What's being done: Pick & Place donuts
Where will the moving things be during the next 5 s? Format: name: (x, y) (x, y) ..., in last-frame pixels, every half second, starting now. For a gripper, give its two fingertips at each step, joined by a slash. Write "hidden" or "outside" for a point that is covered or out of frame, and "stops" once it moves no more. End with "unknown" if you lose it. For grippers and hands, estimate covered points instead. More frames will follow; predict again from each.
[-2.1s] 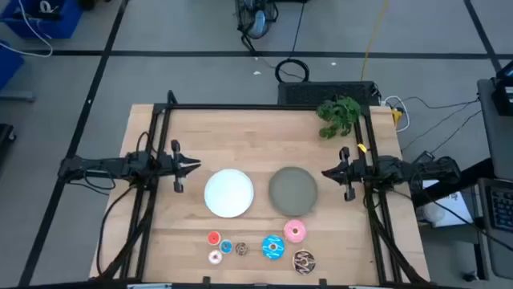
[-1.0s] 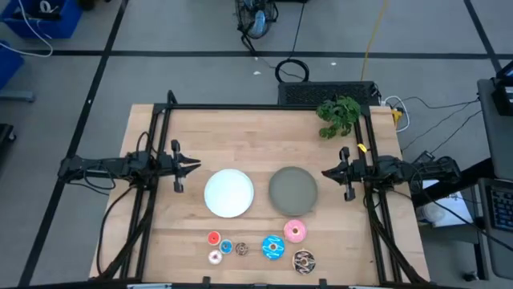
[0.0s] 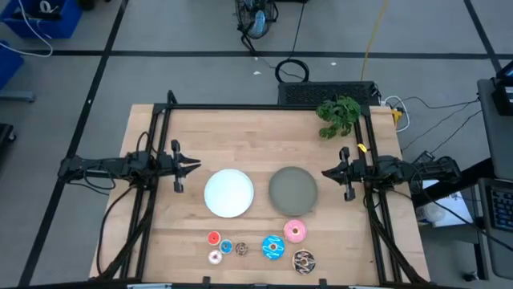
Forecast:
robot's left gripper: (201, 161)/(202, 164) (201, 161)/(202, 164) (201, 161)/(202, 164) (201, 161)/(202, 164) (201, 161)/(202, 164) (201, 161)/(201, 164) (196, 154)/(196, 157) (198, 156)/(197, 159) (206, 169)/(206, 172) (235, 210)/(235, 214) (245, 244)/(244, 258)

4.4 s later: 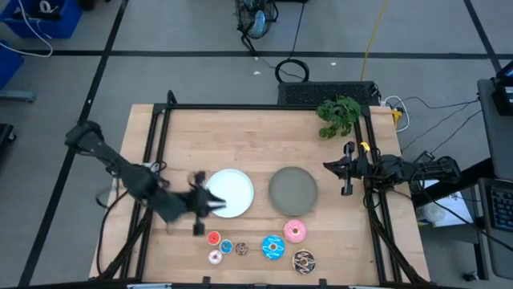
robot's left gripper: (229, 203)/(229, 207) (245, 241)/(244, 251) (244, 248)/(241, 263) (245, 252)/(242, 266) (245, 249)/(242, 261) (246, 251)/(243, 261) (242, 250)/(242, 252) (235, 198)/(235, 200) (236, 190)/(236, 192) (233, 185)/(233, 188) (233, 183)/(234, 194)

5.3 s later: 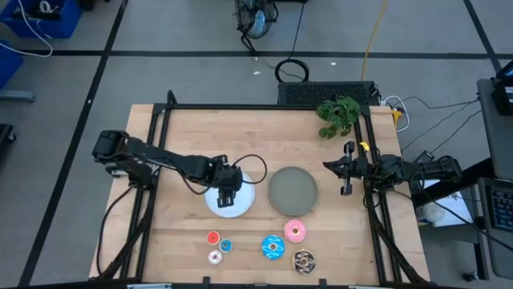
robot's left gripper: (233, 177)/(235, 189) (233, 211)/(233, 218) (214, 227)/(214, 238) (213, 227)/(213, 240) (212, 224)/(213, 237) (211, 224)/(211, 237) (214, 227)/(213, 239) (214, 233)/(214, 233) (221, 216)/(220, 218) (226, 198)/(226, 199) (220, 196)/(220, 202)

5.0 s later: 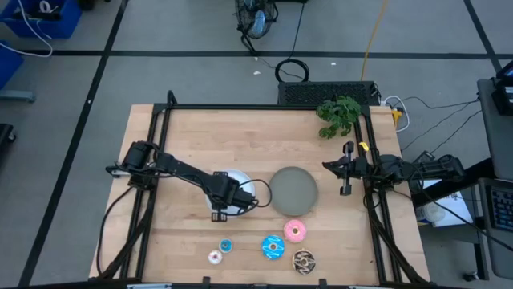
robot's left gripper: (220, 196)/(220, 202) (224, 190)/(222, 205) (221, 194)/(220, 202) (221, 194)/(221, 204) (223, 186)/(222, 206) (221, 182)/(225, 198) (221, 184)/(226, 203) (218, 177)/(228, 195) (219, 183)/(229, 201) (223, 184)/(233, 202) (227, 185)/(236, 203)
robot's right gripper: (322, 165)/(322, 165) (322, 165)/(322, 165) (322, 165)/(322, 165) (322, 165)/(322, 165) (322, 167)/(322, 167) (311, 178)/(311, 178) (274, 207)/(274, 207) (255, 201)/(255, 201) (245, 201)/(245, 201) (236, 203)/(236, 203) (236, 200)/(236, 200)

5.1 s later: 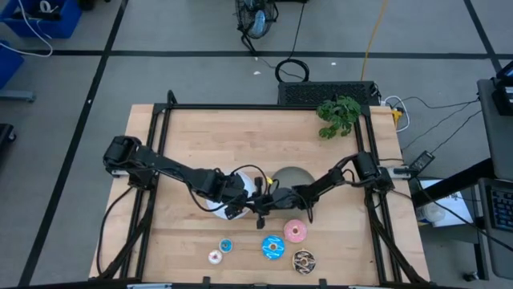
robot's left gripper: (227, 185)/(236, 203) (217, 183)/(225, 202) (216, 206)/(221, 228) (216, 239)/(218, 258) (215, 241)/(217, 259) (215, 241)/(217, 257) (213, 243)/(215, 259) (215, 251)/(215, 258) (215, 244)/(215, 245) (221, 203)/(222, 204) (219, 201)/(219, 207)
robot's right gripper: (236, 201)/(236, 201) (247, 201)/(247, 201) (302, 181)/(302, 181) (311, 178)/(311, 178) stops

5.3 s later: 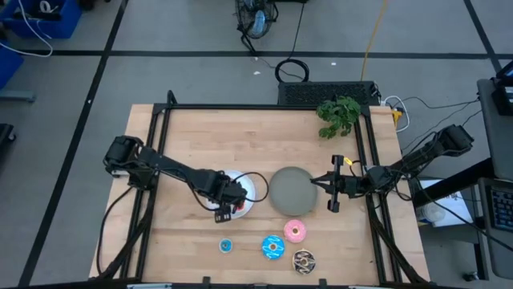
robot's left gripper: (224, 193)/(226, 208) (226, 201)/(228, 216) (224, 221)/(224, 229) (223, 225)/(223, 227) (228, 217)/(228, 218) (230, 225)/(230, 226) (229, 242)/(228, 250) (230, 237)/(229, 250) (228, 236)/(227, 247) (229, 238)/(228, 248) (229, 241)/(228, 243)
robot's right gripper: (311, 179)/(311, 179) (311, 179)/(311, 179) (317, 179)/(317, 179) (332, 176)/(332, 176) (329, 184)/(329, 184) stops

